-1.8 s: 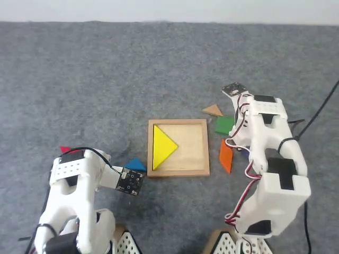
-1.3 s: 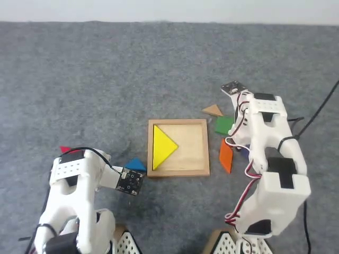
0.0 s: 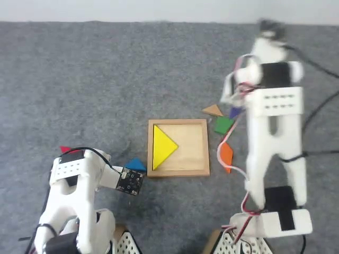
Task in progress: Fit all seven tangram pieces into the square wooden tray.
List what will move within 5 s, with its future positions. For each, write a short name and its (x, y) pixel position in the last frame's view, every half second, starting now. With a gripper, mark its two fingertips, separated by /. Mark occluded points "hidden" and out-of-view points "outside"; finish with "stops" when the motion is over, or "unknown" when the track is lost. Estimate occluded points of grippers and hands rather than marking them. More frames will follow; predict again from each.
purple triangle: (240, 106) (207, 150) (196, 154) (193, 157) (192, 157) (193, 158) (195, 160) (197, 164) stops
left gripper: (89, 175)/(88, 180) (89, 175)/(88, 180) (89, 175)/(88, 180) (89, 175)/(88, 180) (89, 175)/(88, 180) (89, 175)/(88, 180) (89, 175)/(88, 180) (89, 175)/(88, 180) (89, 175)/(88, 180) (89, 175)/(88, 180) (82, 169)/(82, 175)
right gripper: (234, 102)/(248, 108) (200, 147)/(215, 147) (189, 150)/(204, 151) (186, 152)/(202, 152) (183, 143)/(200, 139) (185, 153)/(199, 145) (193, 150)/(204, 142) (191, 156)/(201, 148) (186, 147)/(196, 140) (225, 151)/(236, 148) (229, 158)/(239, 157)

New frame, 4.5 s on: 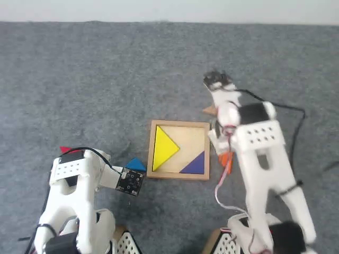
left gripper: (89, 175)/(88, 180) (82, 169)/(82, 175) (72, 164)/(72, 170) (72, 164)/(73, 170) (62, 170)/(62, 175) (52, 168)/(52, 174) (45, 173)/(45, 178) (41, 177)/(38, 182) (44, 178)/(47, 185) (51, 167)/(54, 171) (58, 157)/(62, 157)
right gripper: (225, 151)/(236, 148) (229, 158)/(239, 157) (229, 160)/(240, 159) stops

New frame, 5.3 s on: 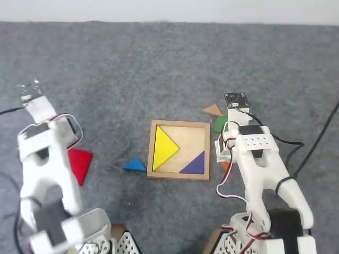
large red triangle: (78, 162) (78, 162) (78, 165) (82, 171) (86, 177) (86, 177) (86, 177) (88, 176) (89, 174) (91, 175) (92, 176)
left gripper: (62, 151)/(67, 148) (60, 147)/(65, 146) (56, 158)/(62, 156) (57, 171)/(62, 172) (62, 183)/(68, 187) (67, 173)/(88, 186) (75, 167)/(99, 182) (77, 164)/(99, 180) (79, 163)/(98, 178) (80, 164)/(99, 180) (80, 165)/(101, 183)

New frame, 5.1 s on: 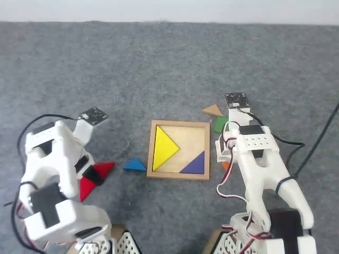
left gripper: (81, 166)/(101, 184) (80, 165)/(100, 185) (80, 165)/(100, 184) (79, 165)/(99, 183) (76, 166)/(90, 178) (75, 167)/(90, 180) (76, 169)/(97, 187) (76, 168)/(97, 187) (76, 168)/(95, 184) (76, 167)/(90, 180) (79, 173)/(99, 191)

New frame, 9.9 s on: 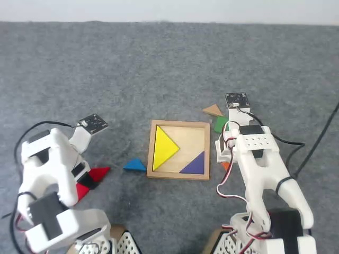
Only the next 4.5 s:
large red triangle: (87, 180) (87, 181) (87, 182) (87, 182) (88, 182) (90, 182) (94, 187) hidden hidden hidden
left gripper: (76, 169)/(95, 187) (75, 170)/(88, 184) (75, 171)/(85, 182) (75, 171)/(85, 182) (76, 173)/(85, 182) (80, 175)/(88, 184) (87, 183)/(95, 193) (105, 176)/(113, 186) (129, 157)/(136, 167) (153, 138)/(160, 148)
right gripper: (230, 161)/(241, 160) (230, 161)/(241, 160) (230, 161)/(241, 160) (230, 161)/(241, 160) (230, 161)/(241, 160) (230, 161)/(241, 160) (230, 161)/(241, 160) (233, 160)/(244, 159) (238, 158)/(248, 158) (242, 156)/(253, 157)

